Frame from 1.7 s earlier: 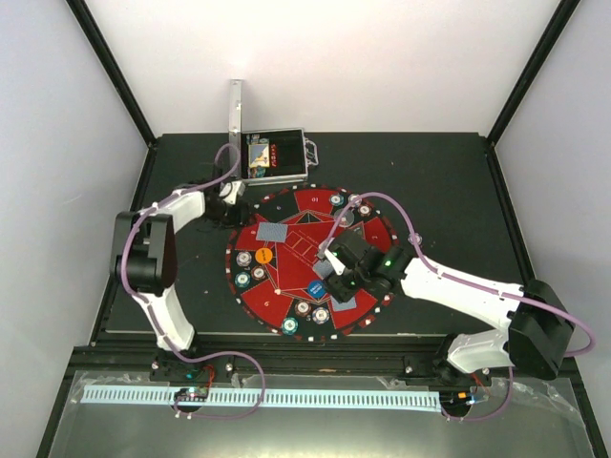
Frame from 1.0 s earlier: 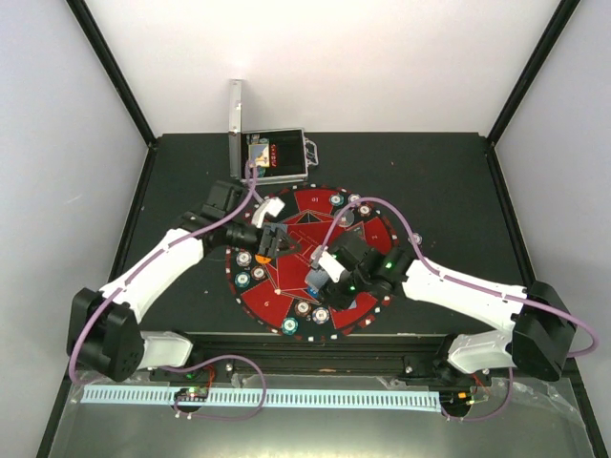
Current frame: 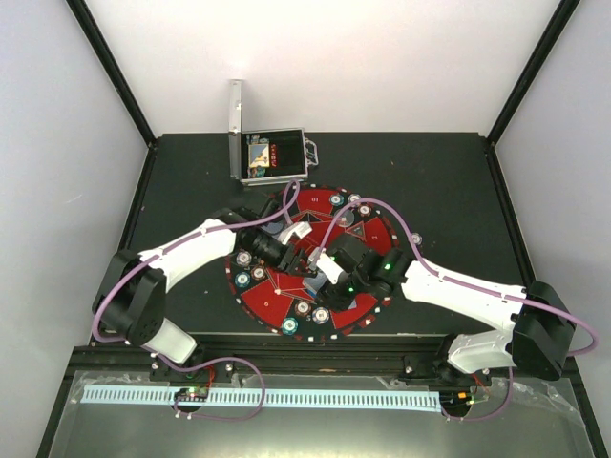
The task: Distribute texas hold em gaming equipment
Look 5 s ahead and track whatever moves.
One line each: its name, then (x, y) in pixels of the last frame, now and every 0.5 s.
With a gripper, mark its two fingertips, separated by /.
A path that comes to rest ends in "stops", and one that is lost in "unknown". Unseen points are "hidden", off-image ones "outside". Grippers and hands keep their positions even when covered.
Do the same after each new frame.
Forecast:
deck of blue-backed playing cards: (319, 283) (319, 283) (321, 281) (325, 276) (329, 270) (361, 238) (373, 224) stops
blue-backed playing card: (318, 283) (316, 282) (310, 277) (298, 268) (287, 260) (296, 230) (310, 201) hidden hidden hidden hidden
blue-backed playing card: hidden hidden hidden hidden (329, 270) (361, 238) (373, 224) stops
left gripper: (315, 276)/(317, 272) (312, 274)/(313, 271) (305, 270)/(306, 268) (293, 262)/(294, 260) (280, 255)/(281, 252) (289, 230)/(288, 227) (309, 209)/(307, 206) (324, 197)/(321, 195) (331, 199)/(328, 197) (336, 204)/(332, 201) (339, 209)/(331, 202)
right gripper: (317, 295)/(330, 279) (317, 295)/(330, 279) (318, 293)/(332, 276) (321, 288)/(336, 271) (324, 283)/(340, 265) (354, 248)/(371, 238) (367, 233)/(384, 228) stops

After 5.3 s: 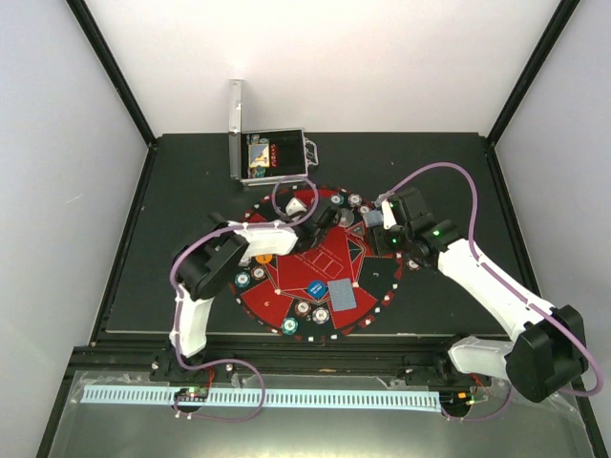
deck of blue-backed playing cards: (374, 222) (355, 241) (333, 266) (321, 281) (320, 283) (321, 285) (321, 286) (323, 284) (348, 261) (371, 245) (376, 242)
blue-backed playing card: (374, 222) (355, 241) (333, 266) (321, 281) (320, 283) (318, 284) (314, 284) (301, 272) (310, 268) (332, 282) (347, 296)
blue-backed playing card: hidden hidden hidden hidden hidden hidden hidden (323, 284) (348, 261) (371, 245) (376, 242)
left gripper: (338, 214)/(327, 203) (290, 223)/(279, 211) (289, 250)/(285, 239) (309, 275)/(310, 267) (315, 280)/(317, 275) (312, 278)/(313, 276) (308, 279)/(309, 276) (293, 269)/(294, 266) (301, 262)/(303, 259) (325, 275)/(328, 272) (342, 286)/(345, 284)
right gripper: (368, 230)/(386, 225) (350, 250)/(367, 240) (329, 276)/(344, 262) (318, 291)/(333, 276) (317, 293)/(331, 278) (318, 295)/(332, 280) (319, 296)/(332, 280) (322, 296)/(334, 280) (343, 270)/(359, 259) (363, 251)/(381, 245) (368, 247)/(387, 242)

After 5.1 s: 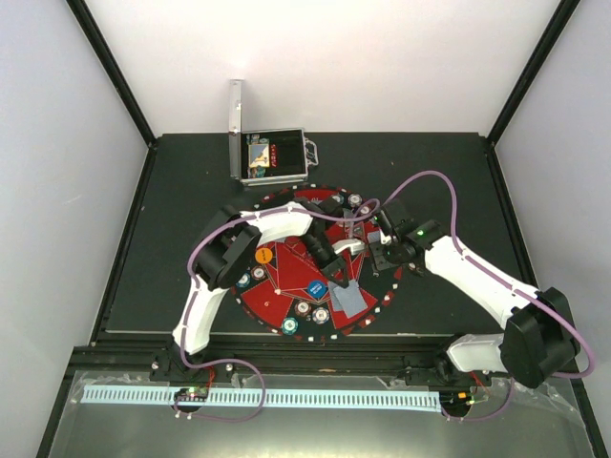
deck of blue-backed playing cards: (376, 242) (375, 243) (366, 249) (327, 276) (319, 284) (318, 285) (318, 286) (318, 287) (319, 287) (323, 284) (328, 274)
blue-backed playing card: (376, 242) (375, 243) (366, 249) (327, 276) (319, 284) (318, 285) (318, 286) (317, 286) (313, 285) (299, 272) (279, 240)
left gripper: (345, 287)/(348, 285) (329, 276)/(335, 271) (307, 259)/(313, 250) (304, 260)/(307, 252) (313, 275)/(317, 268) (314, 278)/(317, 272) (315, 281)/(317, 277) (313, 282)/(314, 279) (309, 281)/(310, 278) (292, 269)/(293, 266) (273, 238)/(274, 235)
right gripper: (368, 247)/(387, 242) (367, 249)/(385, 243) (359, 255)/(377, 249) (323, 287)/(339, 271) (317, 295)/(331, 279) (317, 296)/(330, 280) (316, 297)/(329, 281) (316, 298)/(329, 282) (317, 299)/(330, 282) (321, 296)/(334, 279) (325, 284)/(339, 269)

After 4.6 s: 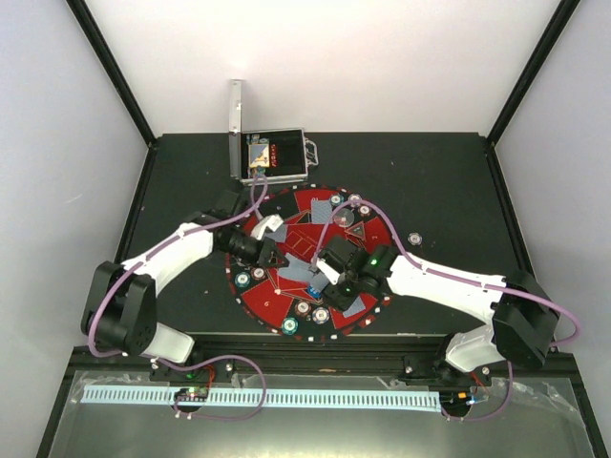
deck of blue-backed playing cards: (324, 283) (330, 270) (330, 266) (330, 266) (330, 266) (330, 268) (326, 274) (322, 279) stops
blue-backed playing card: (295, 268) (273, 229) (279, 221) stops
blue-backed playing card: (324, 283) (330, 270) (330, 266) (330, 266) (330, 266) (330, 268) (326, 274) (322, 279) (322, 279) (321, 279) (317, 277)
left gripper: (287, 265)/(288, 262) (267, 227)/(268, 225) (274, 218)/(274, 215) (268, 219)/(270, 213) (263, 221)/(265, 211) (253, 211)/(254, 199) (297, 246)/(299, 238) (313, 270)/(317, 263) (318, 276)/(322, 270) (317, 275)/(320, 271) (312, 273)/(314, 271)
right gripper: (322, 295)/(335, 279) (326, 281)/(341, 265) (326, 277)/(341, 261) (326, 277)/(341, 261) (326, 277)/(341, 261) (326, 278)/(341, 263) (322, 285)/(337, 270) (319, 289)/(334, 274) stops

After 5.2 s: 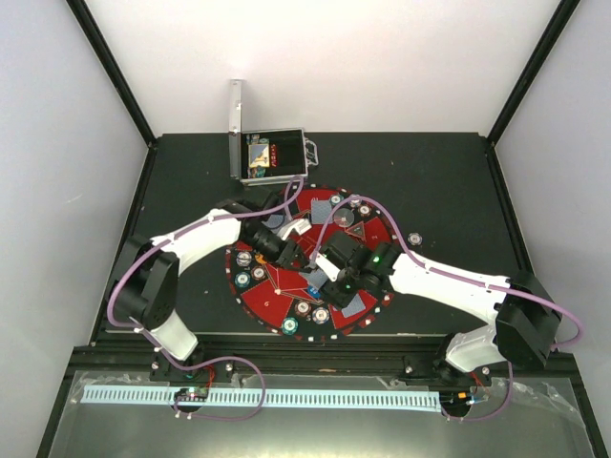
deck of blue-backed playing cards: (322, 280) (324, 278) (337, 265) (355, 247) (359, 244) (356, 246) (354, 246) (351, 245) (347, 244) (324, 266) (313, 277)
blue-backed playing card: (315, 277) (307, 268) (294, 247) (300, 222) (319, 215) stops
blue-backed playing card: hidden hidden (337, 265) (355, 247) (359, 244) (356, 246) (354, 246) (351, 245) (347, 244) (324, 266) (313, 276)
left gripper: (310, 272)/(312, 270) (300, 265)/(302, 262) (286, 245)/(287, 242) (292, 220)/(294, 218) (312, 210)/(314, 208) (313, 212)/(315, 210) (309, 211)/(316, 208) (297, 202)/(309, 198) (285, 190)/(297, 186) (297, 236)/(300, 229) (305, 265)/(306, 256)
right gripper: (319, 290)/(333, 275) (320, 288)/(335, 273) (332, 274)/(348, 261) (348, 255)/(366, 245) (352, 251)/(370, 242) (350, 252)/(367, 244) (346, 251)/(364, 244) (344, 252)/(362, 243) (341, 253)/(359, 243) (320, 277)/(335, 262) (311, 288)/(325, 272)

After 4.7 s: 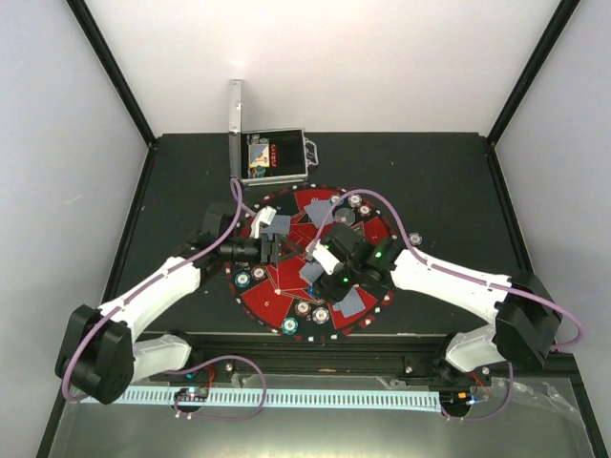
deck of blue-backed playing cards: (314, 275) (313, 278) (312, 280) (312, 281) (314, 282) (316, 281) (321, 274) (336, 259) (350, 248) stops
blue-backed playing card: (314, 275) (312, 278) (311, 279) (308, 279) (306, 279) (301, 275) (289, 265) (280, 252) hidden hidden (298, 281)
left gripper: (302, 255)/(302, 246) (307, 271)/(309, 263) (309, 276)/(311, 272) (306, 275)/(307, 272) (301, 273)/(302, 271) (295, 271)/(295, 268) (283, 261)/(284, 258) (275, 252)/(275, 248) (282, 253)/(282, 249) (291, 265)/(292, 261) (298, 278)/(299, 274)
right gripper: (312, 286)/(326, 270) (311, 290)/(324, 274) (310, 291)/(324, 275) (310, 292)/(324, 276) (312, 293)/(325, 277) (313, 292)/(327, 277) (316, 285)/(331, 269) (330, 269)/(347, 255) (344, 257)/(361, 247) stops

